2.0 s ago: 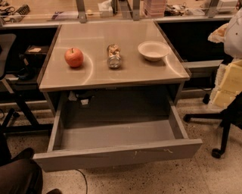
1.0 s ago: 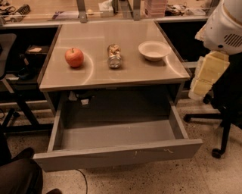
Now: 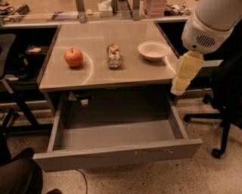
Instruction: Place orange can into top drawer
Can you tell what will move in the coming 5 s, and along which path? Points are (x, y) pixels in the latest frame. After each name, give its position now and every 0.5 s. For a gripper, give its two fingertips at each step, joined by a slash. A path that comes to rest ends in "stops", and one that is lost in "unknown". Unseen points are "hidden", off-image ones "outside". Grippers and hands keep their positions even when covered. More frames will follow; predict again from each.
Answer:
robot gripper with yellow fingers: (176, 93)/(183, 39) (157, 85)/(167, 37) (147, 79)/(157, 34) (139, 74)/(151, 32) (130, 73)/(144, 33) (121, 64)/(138, 29) (119, 58)/(138, 27) (108, 59)/(130, 29) (98, 58)/(121, 31) (98, 59)/(122, 32) (100, 58)/(124, 33)

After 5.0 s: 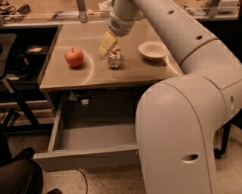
orange can: (114, 56) (114, 56) (114, 56) (114, 56) (114, 56) (114, 56) (115, 56) (115, 54) (116, 52) (120, 49) (124, 45)
robot gripper with yellow fingers: (100, 58)/(124, 33) (100, 58)/(126, 36) (98, 59)/(126, 39) (97, 61)/(125, 42) (98, 62)/(126, 45) (100, 63)/(125, 47) (104, 63)/(121, 50) (105, 60)/(119, 49) (107, 57)/(117, 48) (112, 53)/(121, 44) (116, 50)/(124, 41)

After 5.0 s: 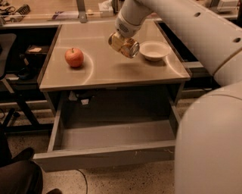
orange can: (124, 45) (123, 50) (123, 56) (124, 66) (124, 77) (123, 90) (121, 108) (120, 112) (119, 116) (119, 120) (119, 125)
robot gripper with yellow fingers: (116, 50)/(124, 41) (115, 55)/(123, 46) (114, 60)/(123, 51) (115, 70)/(124, 60) (114, 81)/(123, 71) (112, 95)/(122, 84) (110, 112)/(120, 102) (110, 115)/(120, 106) (110, 119)/(119, 110) (110, 122)/(119, 114) (111, 126)/(120, 118)

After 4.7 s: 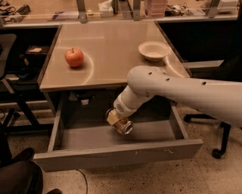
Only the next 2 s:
orange can: (119, 122) (119, 126) (119, 128) (118, 129) (115, 131)
robot gripper with yellow fingers: (110, 123)/(119, 115) (111, 128)/(120, 120) (111, 129)/(120, 121) (109, 130)/(121, 120) (105, 133)/(124, 118)

